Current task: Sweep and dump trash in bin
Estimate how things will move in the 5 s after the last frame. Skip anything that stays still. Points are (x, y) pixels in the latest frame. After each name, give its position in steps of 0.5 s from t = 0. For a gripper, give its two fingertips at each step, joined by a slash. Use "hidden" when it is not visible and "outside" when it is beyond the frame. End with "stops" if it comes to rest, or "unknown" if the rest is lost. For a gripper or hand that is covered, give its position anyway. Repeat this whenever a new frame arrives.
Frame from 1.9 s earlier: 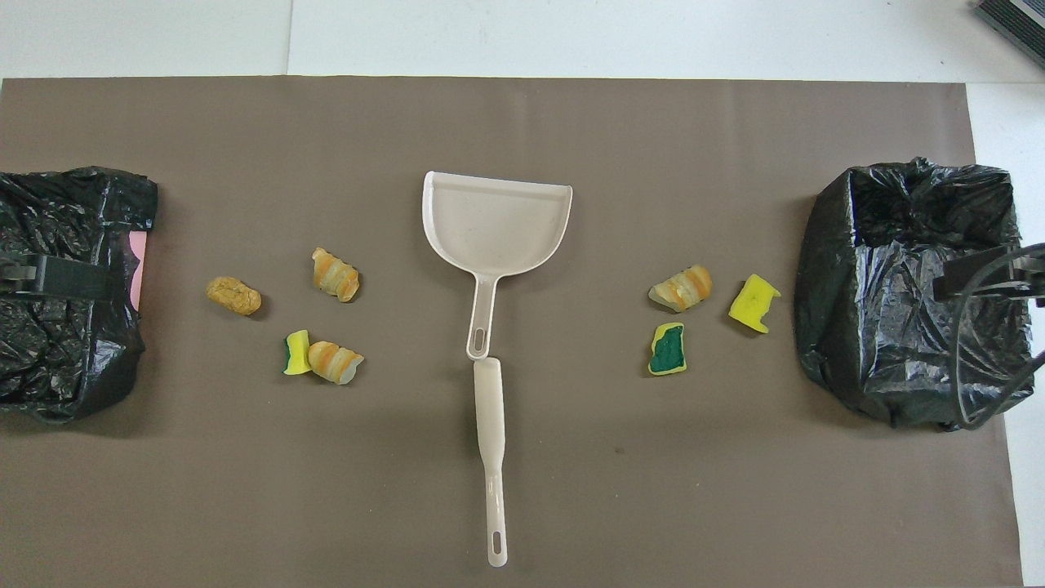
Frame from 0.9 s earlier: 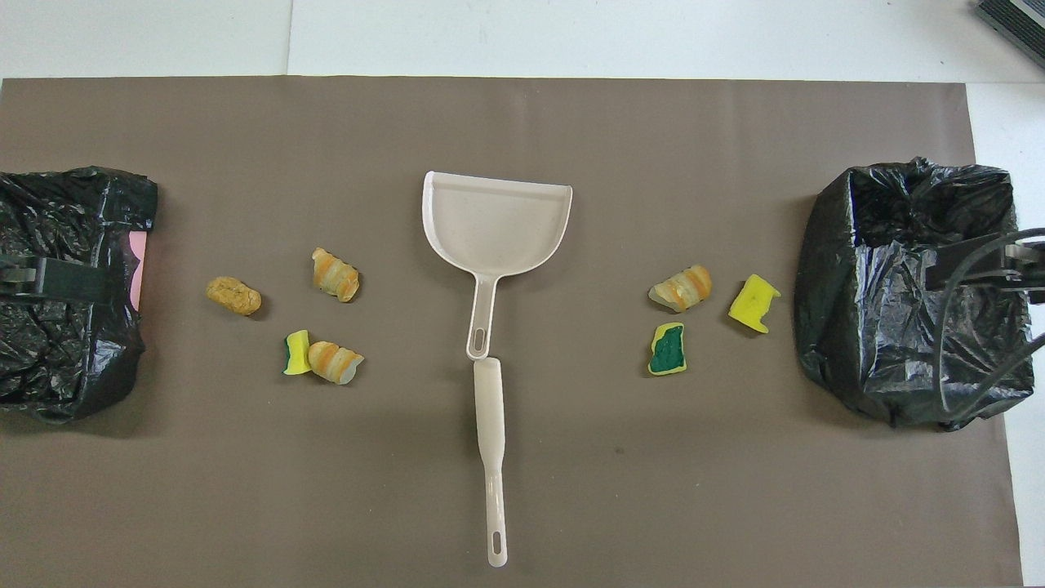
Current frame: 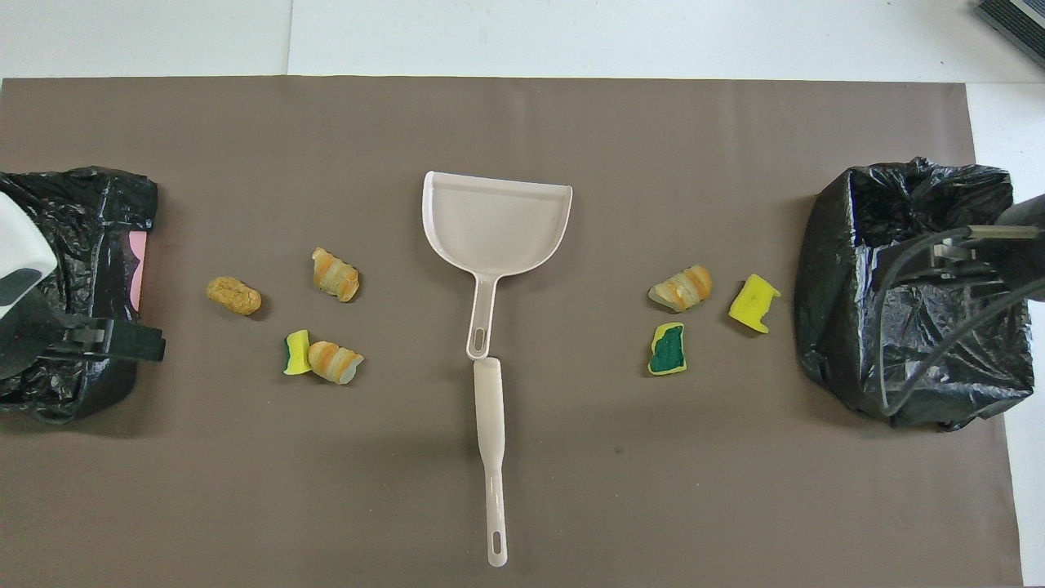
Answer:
beige dustpan: (495, 238) (495, 238) (495, 238) (495, 238) (495, 238) (504, 238) (524, 211) (547, 196) (541, 240) (537, 296) (530, 343)
beige hand brush: (491, 454) (491, 454) (491, 454) (491, 454) (491, 454) (487, 459) (453, 476) (361, 471) (242, 410) (180, 333) (183, 311)
robot's left gripper: (153, 346)/(60, 342) (302, 396)/(217, 393) (434, 469)/(361, 464) (515, 504)/(450, 502) (515, 501)/(463, 500) (495, 506)/(478, 505) (462, 532)/(444, 529) (371, 537)/(351, 538) (260, 468)/(240, 471) (155, 388)/(135, 388) (176, 353)/(157, 352)
robot's right gripper: (979, 285)/(885, 279) (823, 249)/(744, 252) (674, 256)/(603, 249) (559, 276)/(496, 265) (518, 297)/(462, 286) (508, 303)/(477, 297) (512, 285)/(491, 280) (583, 255)/(561, 256) (607, 285)/(589, 299) (619, 319)/(611, 339) (603, 338)/(600, 359)

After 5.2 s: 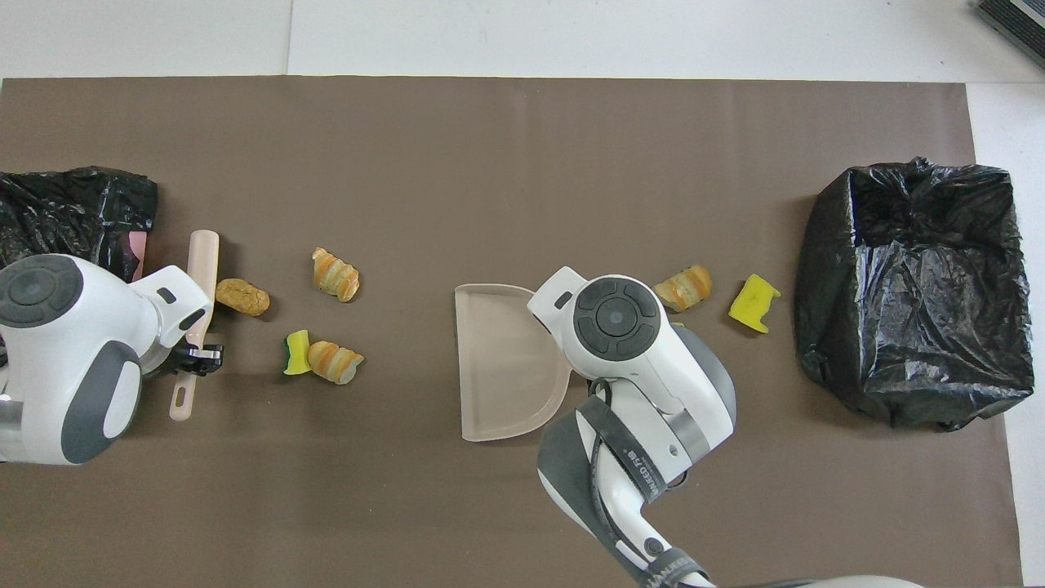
beige dustpan: (522, 361) (524, 365) (522, 367) (523, 365) (526, 361) (529, 363) (526, 372) (525, 373) (531, 367) (563, 339) (643, 304)
beige hand brush: (196, 320) (296, 349) (395, 384) (453, 422) (414, 431) (367, 501) (403, 494) (432, 457) (452, 418) (420, 393) (417, 427)
brown nugget: (242, 297) (340, 316) (443, 336) (534, 346) (523, 376) (527, 379) (524, 387) (524, 387) (530, 382) (563, 355) (645, 320)
striped croissant piece: (335, 274) (369, 282) (435, 297) (485, 312) (479, 328) (483, 334) (477, 343) (493, 343) (526, 336) (560, 308) (639, 268)
striped croissant piece: (335, 363) (371, 380) (433, 408) hidden (437, 435) (433, 436) (438, 434) (461, 425) (495, 410) (524, 386) (605, 355)
yellow-green sponge piece: (297, 353) (339, 368) (408, 394) hidden (447, 371) (442, 367) (440, 369) (458, 360) (495, 340) (522, 313) (600, 278)
robot's left gripper: (194, 364)/(176, 364) (292, 392)/(274, 392) (398, 430)/(381, 428) (470, 476)/(453, 473) (425, 480)/(407, 481) (399, 541)/(381, 552) (446, 537)/(430, 548) (456, 494)/(439, 498) (463, 472)/(447, 470) (438, 446)/(420, 448) (443, 480)/(424, 484)
robot's right gripper: (594, 342)/(594, 363) (596, 345)/(598, 366) (594, 351)/(594, 372) (596, 351)/(596, 372) (598, 345)/(598, 367) (602, 347)/(602, 368) (595, 357)/(596, 378) (596, 357)/(597, 379) (602, 355)/(602, 376) (637, 331)/(636, 353) (729, 280)/(731, 303)

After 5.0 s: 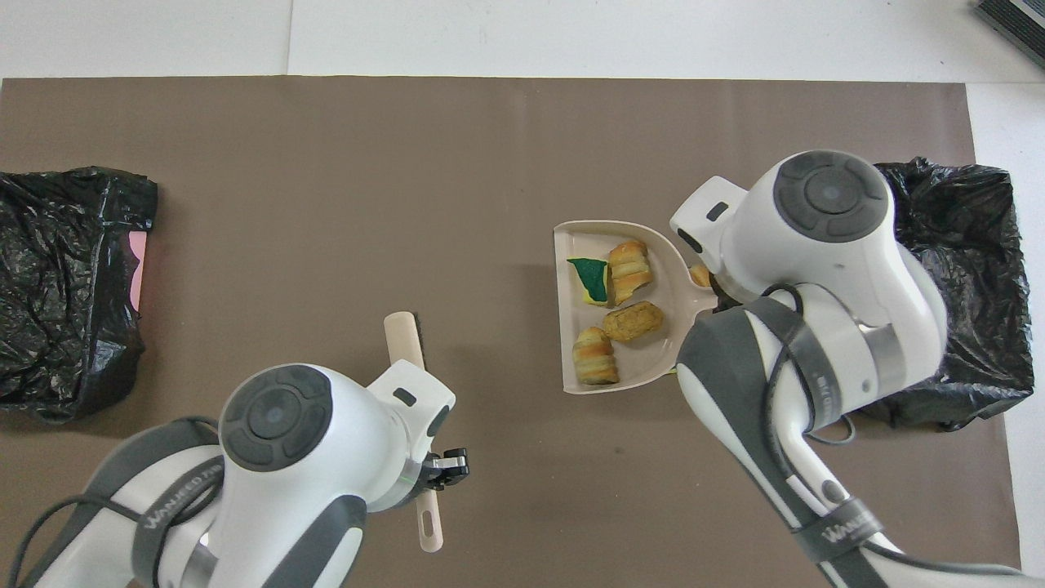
beige dustpan: (632, 305) (785, 282) (916, 288) (1009, 295) (1023, 291) (1030, 291) (1027, 289) (919, 278) (804, 264) (690, 246) (605, 249)
beige hand brush: (413, 425) (465, 452) (480, 462) (485, 461) stops
brown nugget: (633, 322) (788, 297) (920, 304) (1014, 310) (998, 308) (949, 311) (958, 309) hidden hidden (958, 309) (958, 309)
striped croissant piece: (629, 269) (775, 245) (904, 249) (998, 257) (969, 259) (900, 265) (901, 271) hidden hidden hidden (901, 271)
striped croissant piece: (594, 356) (750, 337) (880, 343) (976, 350) (960, 351) (915, 351) (916, 351) (916, 351) (916, 351) hidden (916, 351)
yellow-green sponge piece: (589, 279) (737, 259) (866, 266) (956, 276) (933, 284) (887, 296) (893, 302) (893, 302) (893, 302) hidden (893, 302)
robot's left gripper: (436, 477)/(416, 480) (492, 509)/(475, 512) (495, 511)/(478, 513) (504, 508)/(483, 511) (496, 483)/(434, 497) (409, 395)/(344, 414) (281, 365)/(205, 377) (185, 333)/(101, 344) (142, 304)/(45, 311) (157, 313)/(62, 314) (155, 309)/(59, 313)
robot's right gripper: (720, 285)/(722, 308) (872, 241)/(877, 265) (1024, 258)/(1031, 282) outside outside outside outside outside (895, 255)/(893, 280) (759, 286)/(744, 304) (646, 316)/(624, 321)

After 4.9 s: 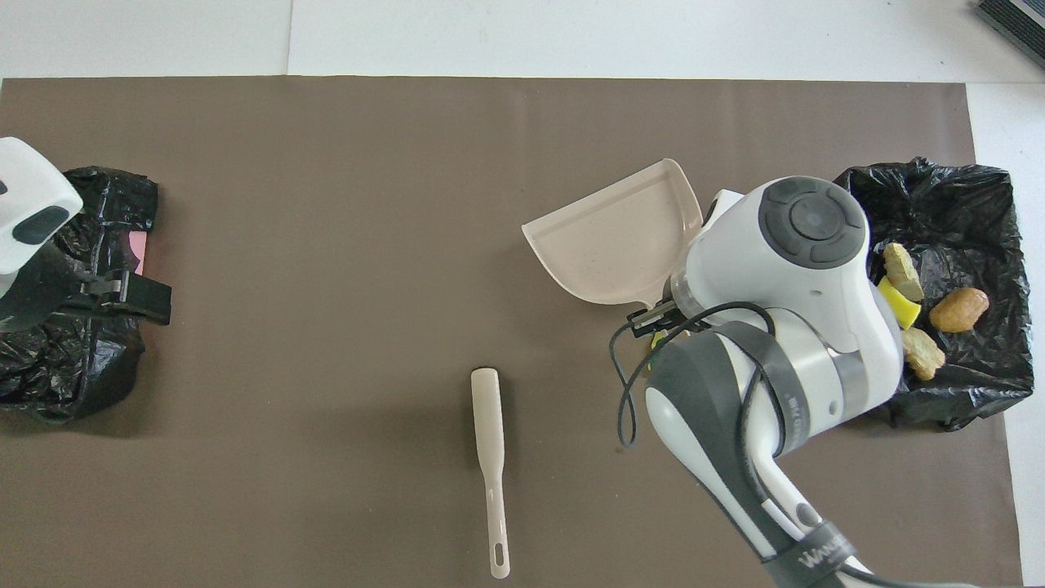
beige dustpan: (624, 245) (542, 263) (514, 249) stops
beige hand brush: (491, 466) (491, 466) (491, 466) (491, 466) (491, 466) (491, 466) (491, 466) (501, 470) (537, 488) (638, 440) (753, 395)
robot's left gripper: (160, 312)/(65, 316) (151, 297)/(55, 302) (147, 290)/(51, 296) (145, 290)/(50, 296) (143, 290)/(48, 296) (142, 290)/(47, 296) (146, 289)/(51, 295) (162, 276)/(71, 281) (205, 236)/(118, 240) (365, 234)/(289, 238) (511, 299)/(447, 290)
robot's right gripper: (672, 314)/(650, 323) (563, 327)/(541, 327) (519, 303)/(496, 300) (552, 304)/(491, 295) (551, 382)/(485, 379) (540, 474)/(477, 474) (521, 501)/(475, 502) (501, 501)/(484, 501) (533, 543)/(515, 541) (647, 478)/(628, 474) (749, 425)/(730, 421)

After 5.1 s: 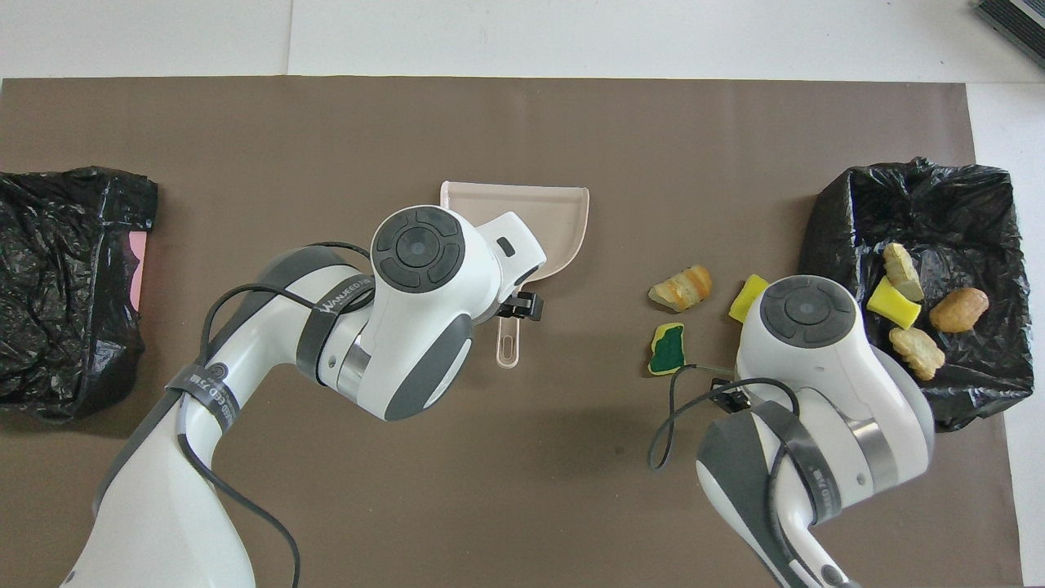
beige dustpan: (513, 248) (513, 248) (513, 248) (527, 246) (520, 239) (457, 254) (452, 306) (470, 320) stops
beige hand brush: (781, 385) (776, 378) (749, 379) (745, 365) (768, 371) (758, 372) (708, 379) (631, 383) (555, 395) (557, 384) (620, 338)
striped croissant piece: (681, 289) (675, 289) (664, 289) (637, 287) (627, 286) (627, 286) (626, 286) (579, 272) (553, 271) stops
yellow sponge piece: (753, 304) (736, 305) (705, 307) (679, 309) (671, 310) (671, 310) (662, 309) (594, 311) (535, 298) (507, 278) (499, 272)
green-yellow sponge piece: (668, 350) (668, 350) (668, 350) (660, 355) (656, 358) (656, 358) (654, 359) (591, 362) (520, 375) (472, 365) (462, 336)
robot's left gripper: (518, 307)/(456, 296) (538, 342)/(479, 328) (532, 335)/(480, 323) (523, 331)/(489, 323) (488, 317)/(469, 307) (373, 308)/(360, 288) (350, 332)/(345, 310) (386, 355)/(382, 333) (384, 363)/(379, 342) stops
robot's right gripper: (768, 420)/(749, 416) (786, 406)/(768, 402) (764, 408)/(747, 410) (751, 394)/(733, 398) (789, 403)/(771, 405) (778, 408)/(760, 410) (722, 412)/(704, 414) (647, 409)/(631, 410) (560, 439)/(544, 441) (558, 437)/(540, 440) (655, 354)/(637, 357)

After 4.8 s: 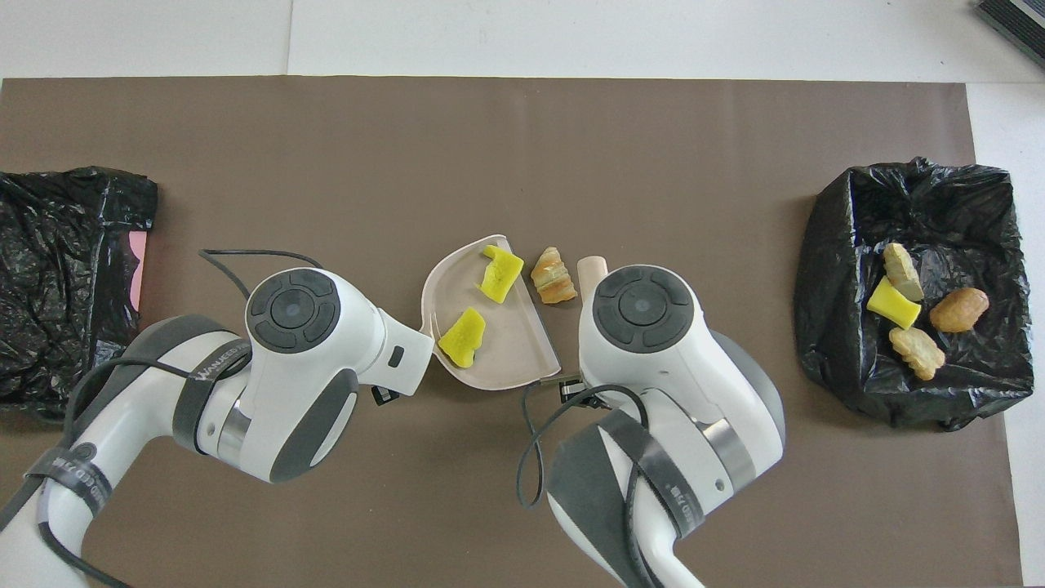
beige dustpan: (475, 323) (473, 321) (468, 313) (461, 305) (353, 256) (174, 226) (57, 243) (3, 282) (3, 321) (3, 344) hidden
beige hand brush: (607, 358) (635, 310) (610, 326) (585, 343) (605, 354) (516, 428) (485, 456) (471, 474) stops
striped croissant piece: (554, 278) (552, 279) (517, 294) (483, 310) (383, 259) (215, 225) (73, 239) hidden hidden (52, 291) (60, 281)
yellow sponge piece: (500, 273) (497, 271) (473, 270) (448, 269) (334, 222) (167, 198) hidden hidden hidden (15, 278) (15, 280)
green-yellow sponge piece: (462, 336) (462, 336) (455, 331) (447, 325) (344, 282) (191, 256) hidden hidden hidden (16, 332) (16, 335)
robot's left gripper: (386, 365)/(378, 345) (386, 365)/(378, 345) (386, 365)/(377, 346) (378, 355)/(368, 335) (268, 329)/(253, 310) (77, 321)/(55, 305) outside outside outside outside outside
robot's right gripper: (623, 398)/(605, 400) (647, 338)/(630, 342) (564, 401)/(549, 408) (604, 378)/(588, 385) (626, 387)/(608, 391) (527, 469)/(509, 470) (478, 505)/(461, 506) (496, 510)/(453, 513) (557, 448)/(485, 454) (670, 339)/(594, 350) (807, 270)/(731, 281)

